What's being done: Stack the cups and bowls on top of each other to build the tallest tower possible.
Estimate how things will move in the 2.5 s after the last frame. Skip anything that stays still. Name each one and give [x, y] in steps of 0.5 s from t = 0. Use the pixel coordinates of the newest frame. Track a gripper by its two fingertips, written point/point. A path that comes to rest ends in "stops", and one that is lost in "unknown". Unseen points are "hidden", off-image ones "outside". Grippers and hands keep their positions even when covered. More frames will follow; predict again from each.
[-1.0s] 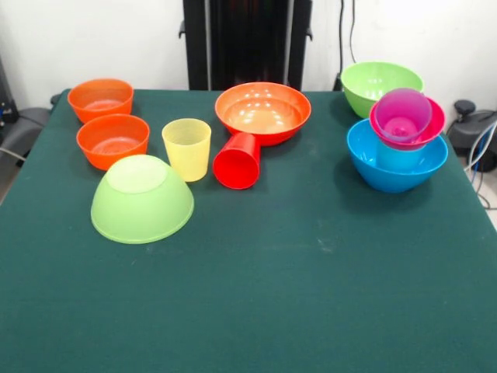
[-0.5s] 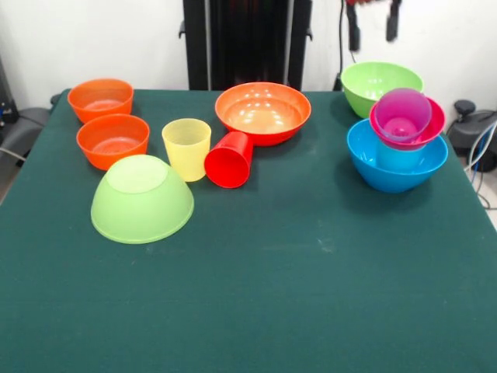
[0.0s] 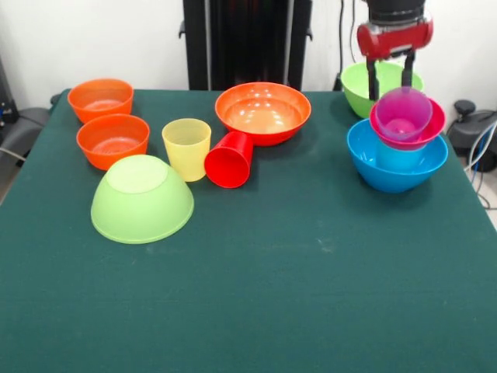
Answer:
gripper: [405, 92]/[382, 98] [376, 108]/[354, 112] [343, 119]/[322, 121] [334, 120]/[314, 120] [327, 122]/[327, 122] [328, 126]/[328, 126]

